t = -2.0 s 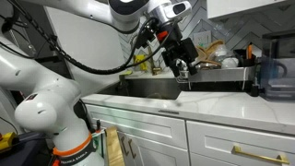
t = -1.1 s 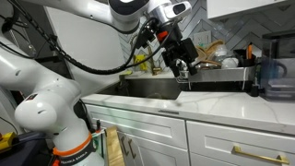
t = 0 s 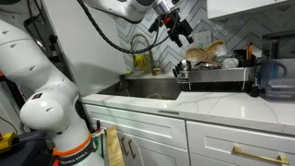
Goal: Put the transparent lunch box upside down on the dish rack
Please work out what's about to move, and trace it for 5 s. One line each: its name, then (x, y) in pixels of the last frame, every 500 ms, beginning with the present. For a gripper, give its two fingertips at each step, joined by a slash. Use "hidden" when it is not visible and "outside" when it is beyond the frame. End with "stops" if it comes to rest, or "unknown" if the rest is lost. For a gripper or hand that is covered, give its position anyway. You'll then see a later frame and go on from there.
transparent lunch box: (196, 56) (196, 56) (196, 56) (196, 56) (196, 56) (196, 56) (196, 56) (194, 54) (188, 49) (180, 42) (176, 38)
gripper: (192, 43)/(182, 46) (193, 42)/(183, 46) (193, 40)/(184, 38) (186, 47)/(179, 41) (185, 52)/(179, 47) (186, 51)/(182, 48) (187, 53)/(181, 50) (184, 51)/(183, 50) (178, 44)/(177, 43) (170, 34)/(169, 33) (167, 33)/(166, 33)

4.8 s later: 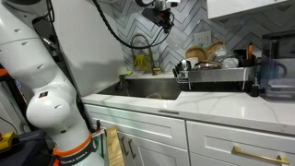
transparent lunch box: (175, 38) (177, 37) (178, 33) (179, 32) (179, 32) (177, 33) (174, 40) (173, 44) (172, 48) (171, 54) (171, 58)
gripper: (167, 33)/(166, 32) (167, 31)/(167, 31) (170, 27)/(170, 26) (171, 26)/(170, 25) (171, 26)/(170, 25) (170, 27)/(170, 27) (167, 30)/(167, 29) (170, 37)/(170, 36) (169, 37)/(169, 36) (168, 39)/(168, 38) (169, 43)/(169, 42)

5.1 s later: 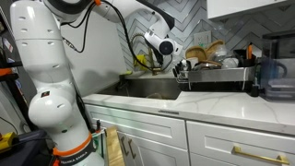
transparent lunch box: (171, 59) (172, 60) (174, 62) (175, 63) (175, 63) (174, 62) (174, 61) (175, 61) (176, 63) stops
gripper: (170, 44)/(169, 43) (170, 44)/(170, 43) (172, 45)/(172, 45) (177, 49)/(177, 48) (179, 51)/(179, 50) (179, 51)/(179, 50) (178, 51)/(178, 50) (178, 52)/(178, 51) (177, 55)/(177, 54) (177, 58)/(177, 57) (177, 61)/(177, 60)

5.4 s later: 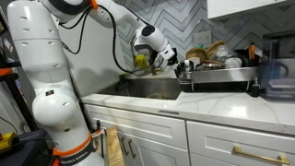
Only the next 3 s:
gripper: (177, 63)/(177, 62) (177, 64)/(177, 63) (179, 72)/(181, 67) (178, 76)/(183, 66) (174, 72)/(178, 62) (162, 67)/(167, 60) (156, 50)/(158, 48)

